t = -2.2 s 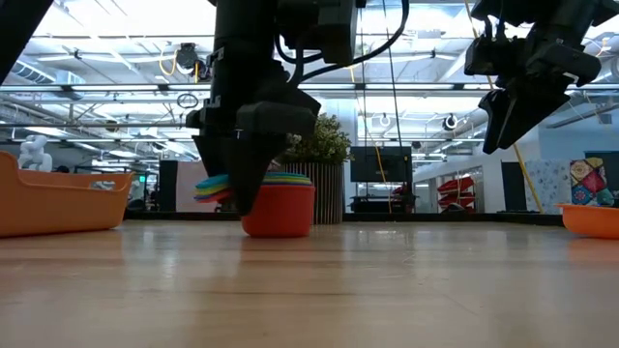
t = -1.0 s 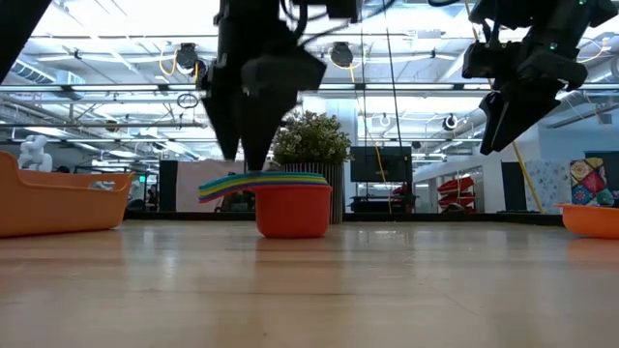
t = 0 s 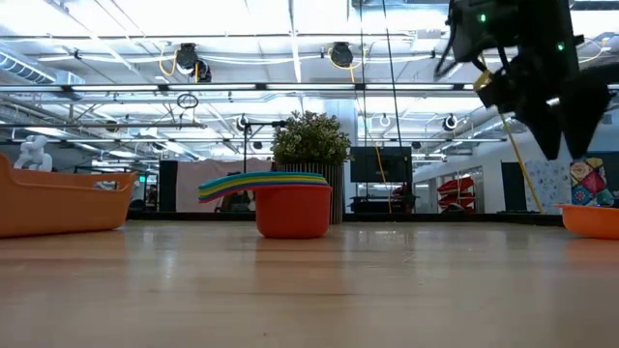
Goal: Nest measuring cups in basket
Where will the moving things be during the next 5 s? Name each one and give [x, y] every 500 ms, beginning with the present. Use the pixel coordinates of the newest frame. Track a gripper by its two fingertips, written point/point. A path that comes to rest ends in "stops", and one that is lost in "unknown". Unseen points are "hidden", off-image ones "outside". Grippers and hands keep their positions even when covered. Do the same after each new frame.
orange measuring cup: [598, 220] [598, 220] [598, 220] [598, 220] [595, 221] [581, 221] [508, 212] [427, 175] [381, 139] [341, 104] [304, 83]
robot's left gripper: outside outside outside outside outside outside outside outside outside [253, 4]/outside outside
robot's right gripper: [578, 156]/[555, 156] [606, 182]/[578, 181] [587, 198]/[561, 195] [584, 198]/[559, 195] [587, 205]/[564, 201] [582, 238]/[566, 231] [507, 231]/[507, 231] [421, 195]/[421, 195] [348, 103]/[348, 103] [358, 125]/[358, 125] [301, 97]/[301, 97]

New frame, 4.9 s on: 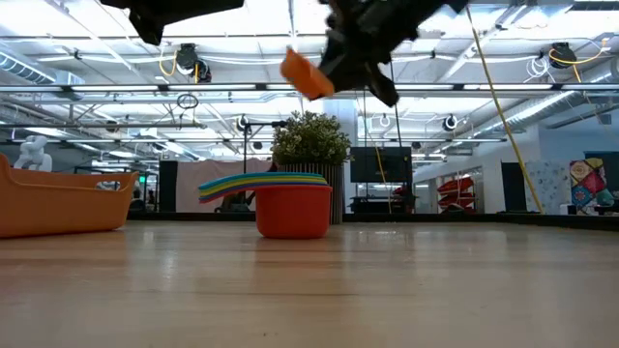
stack of colorful measuring cups: [282, 201] [282, 201] [282, 201] [275, 201] [269, 201] stops
orange measuring cup: [309, 75] [288, 112] [291, 147] [281, 166] [282, 176] stops
robot's left gripper: outside outside outside outside outside outside [212, 39]/[218, 20] [232, 71]/[240, 55] [224, 71]/[232, 55] [193, 140]/[202, 130] [168, 171]/[177, 164]
robot's right gripper: [311, 94]/[311, 94] [297, 135]/[297, 135] [307, 174]/[307, 174] [285, 164]/[290, 167] [289, 162]/[308, 176] [290, 119]/[301, 135] [378, 89]/[365, 94] [441, 170]/[418, 167] [423, 166]/[422, 166] [411, 205]/[411, 205] [357, 207]/[357, 207]

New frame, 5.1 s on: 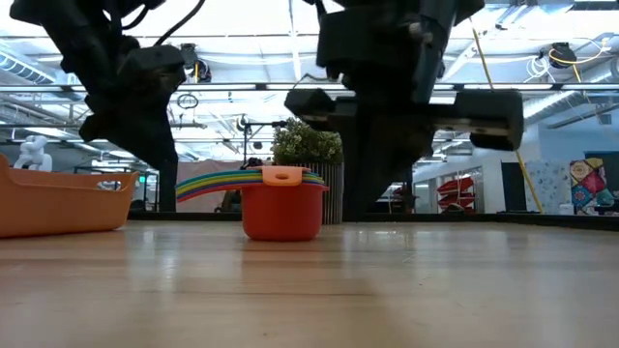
orange measuring cup: [283, 179] [269, 179] [269, 179] [294, 179] [295, 179] [268, 179] [261, 179] stops
robot's left gripper: [167, 172]/[177, 165] [171, 170]/[181, 163] [180, 165]/[190, 158] [176, 173]/[185, 167] [181, 170]/[191, 163] [187, 167]/[196, 160] [192, 161]/[200, 153] [146, 57]/[141, 35] outside outside outside
robot's right gripper: [356, 215]/[356, 215] [276, 176]/[276, 176] [264, 178]/[264, 178] [262, 99]/[262, 99] [345, 163]/[345, 163] [273, 125]/[273, 125] [332, 137]/[332, 137] [395, 188]/[395, 188] [400, 155]/[400, 155] [391, 137]/[391, 137] [393, 135]/[393, 135]

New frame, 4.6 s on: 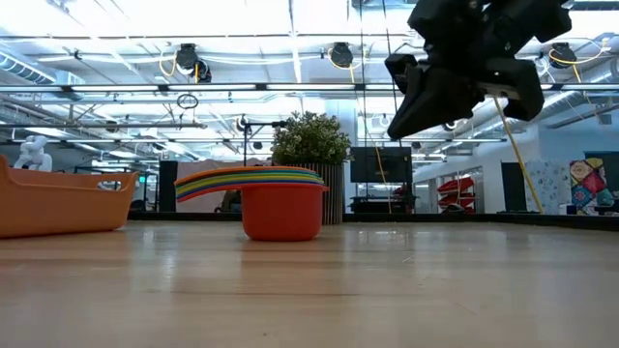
purple measuring cup: hidden hidden hidden hidden hidden hidden hidden [244, 124] [258, 127] [274, 147] [278, 167]
robot's left gripper: outside outside outside outside outside outside [174, 116]/[173, 115] [261, 130]/[261, 130] [271, 132]/[271, 132] [281, 134]/[280, 134] [283, 135]/[278, 133]
robot's right gripper: [392, 135]/[392, 135] [393, 135]/[393, 135] [407, 156]/[407, 156] [409, 157]/[409, 157] [408, 157]/[408, 157] [393, 141]/[393, 141] [421, 148]/[421, 148] [438, 132]/[438, 132] [442, 132]/[442, 132] [453, 130]/[453, 130] [456, 132]/[456, 132]

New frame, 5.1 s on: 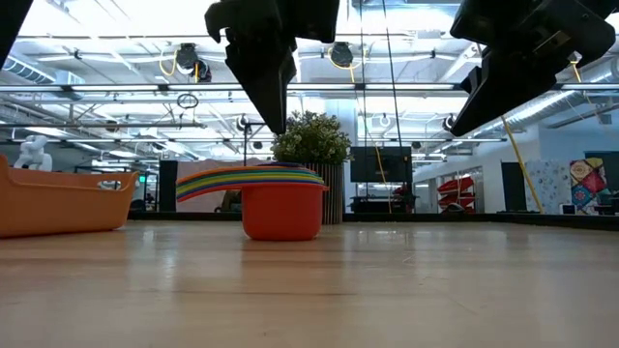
purple measuring cup: [279, 171] [279, 171] [278, 171] [273, 171] [266, 171] [262, 171] stops
robot's left gripper: [283, 135]/[279, 133] [285, 144]/[282, 148] [293, 155]/[289, 155] [281, 186]/[277, 189] [237, 186]/[230, 187] [214, 184]/[207, 182] [208, 183]/[199, 181] [206, 183]/[198, 180] [202, 182]/[194, 178] [224, 147]/[219, 144] [247, 125]/[238, 116]

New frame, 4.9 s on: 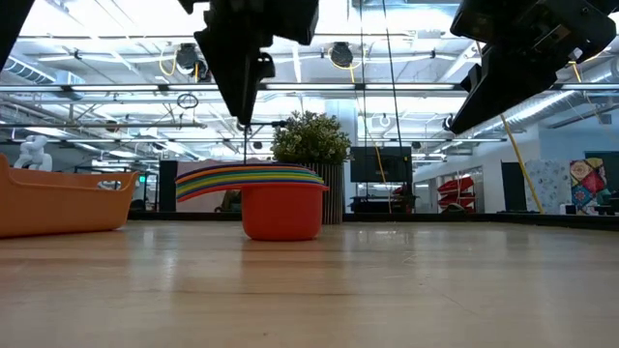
robot's left gripper: [245, 126]/[237, 118] [252, 125]/[243, 115] [233, 142]/[232, 136] [222, 177]/[221, 172] [218, 193]/[216, 191] [228, 196]/[228, 194] [227, 196]/[227, 194] [232, 196]/[231, 194] [241, 199]/[241, 197] [223, 217]/[221, 219] [233, 213]/[228, 213]

